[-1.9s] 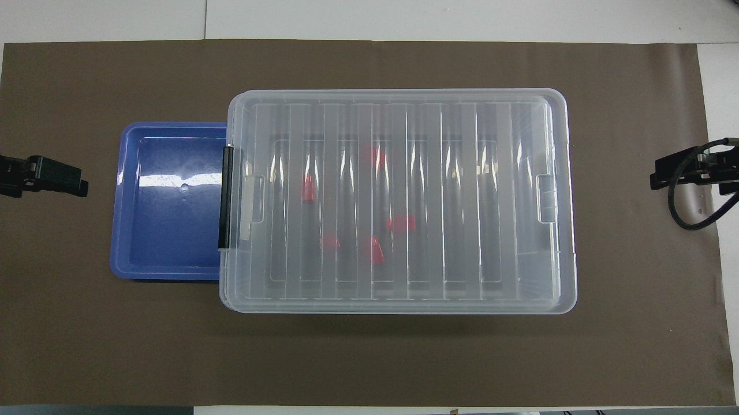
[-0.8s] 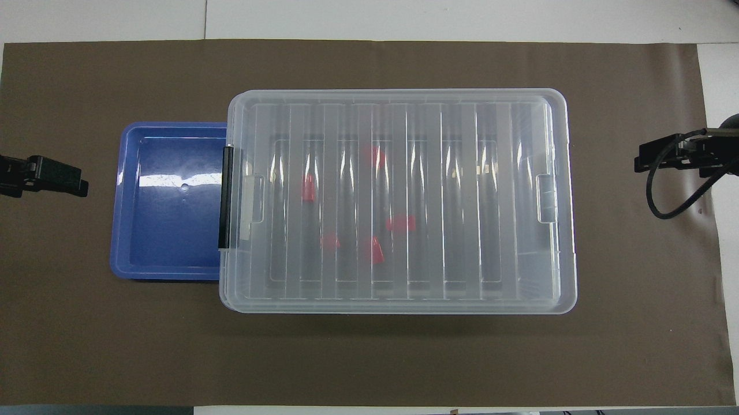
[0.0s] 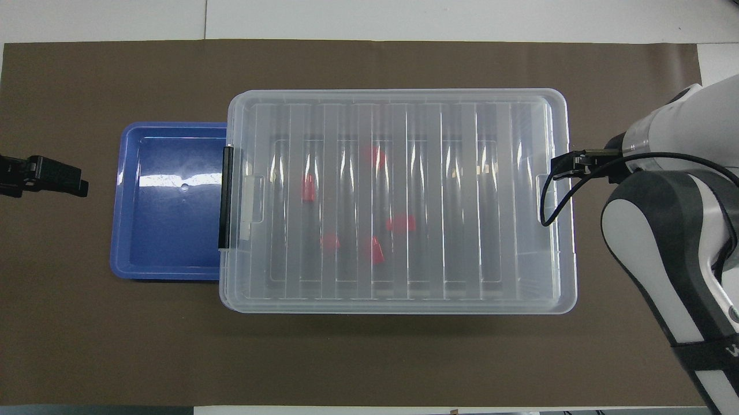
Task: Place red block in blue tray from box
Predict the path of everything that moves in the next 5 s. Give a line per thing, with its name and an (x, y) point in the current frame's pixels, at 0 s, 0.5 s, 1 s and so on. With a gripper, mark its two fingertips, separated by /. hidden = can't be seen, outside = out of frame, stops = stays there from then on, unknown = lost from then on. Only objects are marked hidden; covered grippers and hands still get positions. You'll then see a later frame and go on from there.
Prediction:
clear plastic lid: (398, 201) (405, 201) (417, 201) (440, 202) (474, 202) (488, 202) (500, 202) (511, 203) stops
robot's left gripper: (76, 187)/(14, 189) (76, 187)/(14, 189) (76, 187)/(14, 189) (76, 187)/(14, 189) (76, 187)/(14, 189) (76, 187)/(14, 189) (78, 189)/(17, 191) (95, 179)/(34, 179) (209, 179)/(152, 178) (292, 184)/(243, 186) (317, 185)/(273, 186)
robot's right gripper: (608, 177)/(558, 174) (604, 186)/(556, 182) (628, 188)/(580, 186) (658, 188)/(610, 188) (682, 187)/(634, 190) (695, 186)/(647, 190) (709, 187)/(661, 192) (717, 188)/(669, 194) (722, 189)/(674, 195) (734, 176)/(683, 185) outside/(703, 190)

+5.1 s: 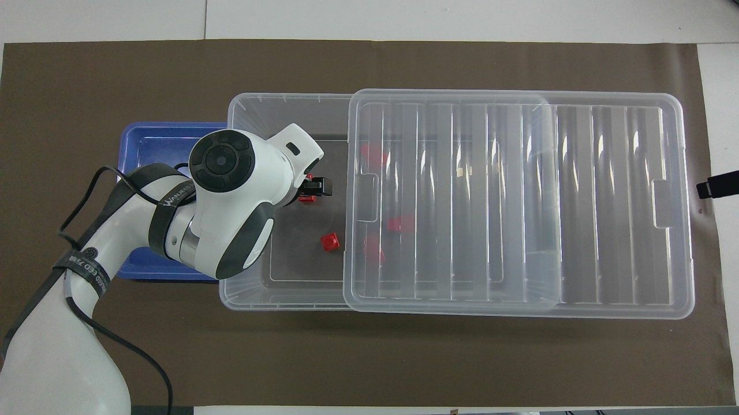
clear plastic lid: (516, 203) (516, 203) (516, 203) (516, 203) (516, 203) (516, 203) (516, 203) (516, 203) (511, 202) (488, 200) (452, 199)
red block: (307, 188) hidden hidden hidden hidden (223, 182) (171, 180) (170, 188) (176, 188) stops
robot's left gripper: (318, 187)/(275, 188) (329, 194)/(289, 194) (319, 194)/(298, 194) (308, 190)/(294, 190) (287, 195)/(270, 196) (227, 191)/(209, 192) (168, 193)/(151, 192) (175, 200)/(160, 198) (182, 196)/(168, 195) (188, 192)/(147, 188) (150, 172)/(100, 168)
robot's right gripper: outside/(701, 190) outside/(684, 189) outside/(684, 189) outside/(684, 189) outside/(685, 189) outside/(694, 191) (725, 179)/(706, 182) (707, 182)/(707, 182) (692, 184)/(691, 184) (659, 178)/(658, 178) (624, 174)/(623, 174)

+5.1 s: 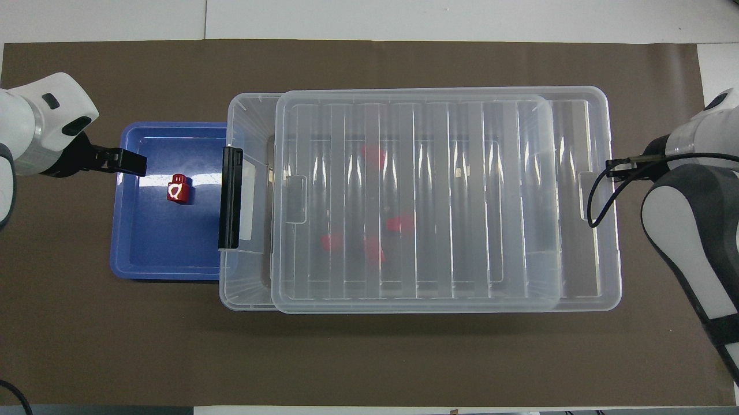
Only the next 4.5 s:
clear plastic lid: (443, 199) (428, 200) (413, 201) (407, 201) (400, 201) stops
robot's left gripper: (137, 166)/(84, 162) (81, 164)/(21, 164) (69, 178)/(7, 178) (73, 184)/(11, 183) stops
robot's right gripper: (615, 174)/(614, 174) (593, 176)/(593, 176) (584, 177)/(583, 177) (581, 178)/(580, 178) (572, 179)/(572, 179) (599, 175)/(592, 174) (697, 172)/(639, 165) (706, 178)/(642, 169) (710, 178)/(646, 168) (714, 178)/(651, 172)

